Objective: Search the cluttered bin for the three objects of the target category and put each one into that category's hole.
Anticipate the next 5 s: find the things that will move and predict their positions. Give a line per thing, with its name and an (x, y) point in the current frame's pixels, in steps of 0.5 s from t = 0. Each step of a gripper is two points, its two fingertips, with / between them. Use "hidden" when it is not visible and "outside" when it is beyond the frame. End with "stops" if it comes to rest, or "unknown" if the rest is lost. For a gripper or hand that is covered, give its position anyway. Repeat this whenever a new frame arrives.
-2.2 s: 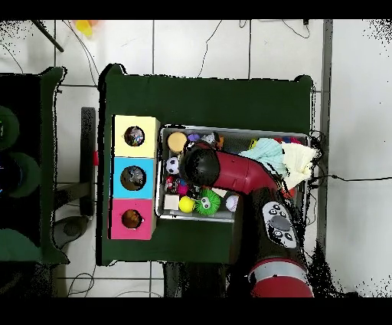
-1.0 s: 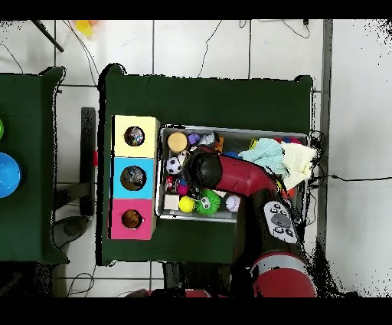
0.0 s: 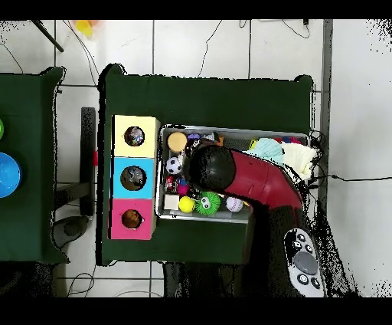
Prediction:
gripper: (209, 146)/(209, 146) (204, 141)/(218, 145) (197, 139)/(210, 142) (199, 141)/(212, 144) (205, 145)/(217, 148) (202, 147)/(213, 150) (197, 148)/(209, 150) (204, 149)/(216, 151) (203, 149)/(214, 152) (197, 147)/(208, 150) (197, 146)/(208, 148)

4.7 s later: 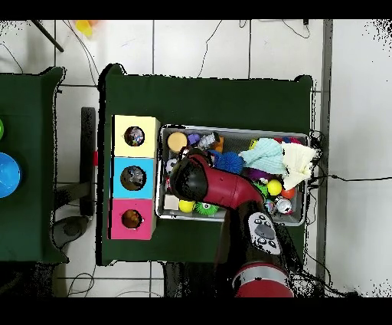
gripper: (196, 147)/(208, 149) (200, 146)/(205, 147) (201, 146)/(201, 146) (200, 146)/(201, 146) (194, 143)/(206, 146) (191, 143)/(201, 146) (194, 145)/(194, 145) (194, 144)/(194, 144) (189, 149)/(189, 149) (184, 145)/(195, 147) (185, 143)/(198, 146)

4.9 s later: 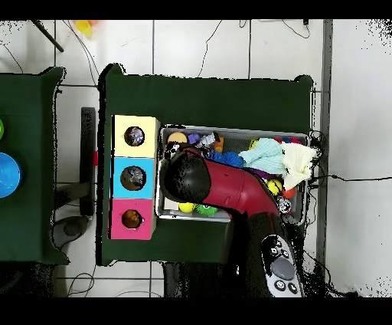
multicolored candy bag: hidden hidden hidden (191, 155) (191, 155) (191, 155) (191, 155) (192, 153) (192, 149) (187, 147) (176, 148)
gripper: (185, 144)/(198, 146) (187, 140)/(200, 143) (187, 144)/(200, 147) (191, 147)/(203, 150) (197, 150)/(208, 153) (192, 153)/(203, 156) (191, 153)/(198, 155) (195, 154)/(195, 154) (192, 150)/(192, 150) (186, 148)/(186, 148) (173, 152)/(173, 152)

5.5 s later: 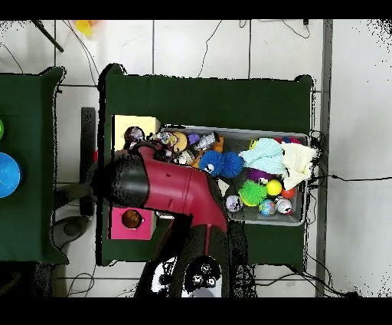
multicolored candy bag: (165, 142) (167, 130) (166, 126) (161, 129) (156, 131) (149, 132) (148, 135) (149, 140) (145, 143) (141, 145) (139, 143)
gripper: (160, 144)/(160, 144) (164, 130)/(164, 130) (164, 126)/(164, 126) (158, 130)/(158, 130) (154, 131)/(154, 131) (146, 132)/(146, 132) (144, 134)/(144, 134) (147, 139)/(147, 139) (142, 145)/(142, 145) (136, 145)/(136, 145) (135, 144)/(135, 144)

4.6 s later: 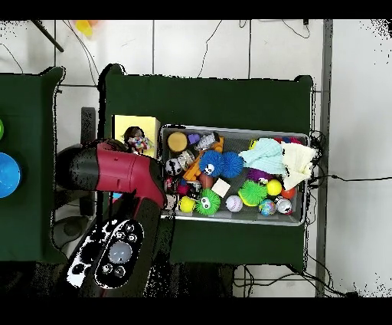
multicolored candy bag: (140, 145) (139, 143) (140, 138) (139, 134) (137, 131) (136, 131) (136, 131) (135, 130) stops
gripper: (136, 145)/(136, 145) (135, 143)/(135, 143) (138, 138)/(138, 138) (138, 133)/(138, 133) (136, 130)/(136, 130) (135, 130)/(135, 130) (135, 130)/(135, 130) (136, 128)/(136, 128) stops

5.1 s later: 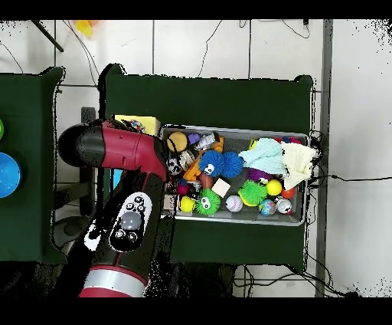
multicolored candy bag: (133, 129) (134, 130) (134, 131) (134, 133) (135, 136) stops
gripper: (134, 127)/(134, 127) (134, 127)/(134, 127) (134, 127)/(134, 127) (134, 129)/(134, 129) (135, 137)/(135, 137) (138, 141)/(138, 141) (138, 141)/(138, 141) (135, 134)/(145, 138) stops

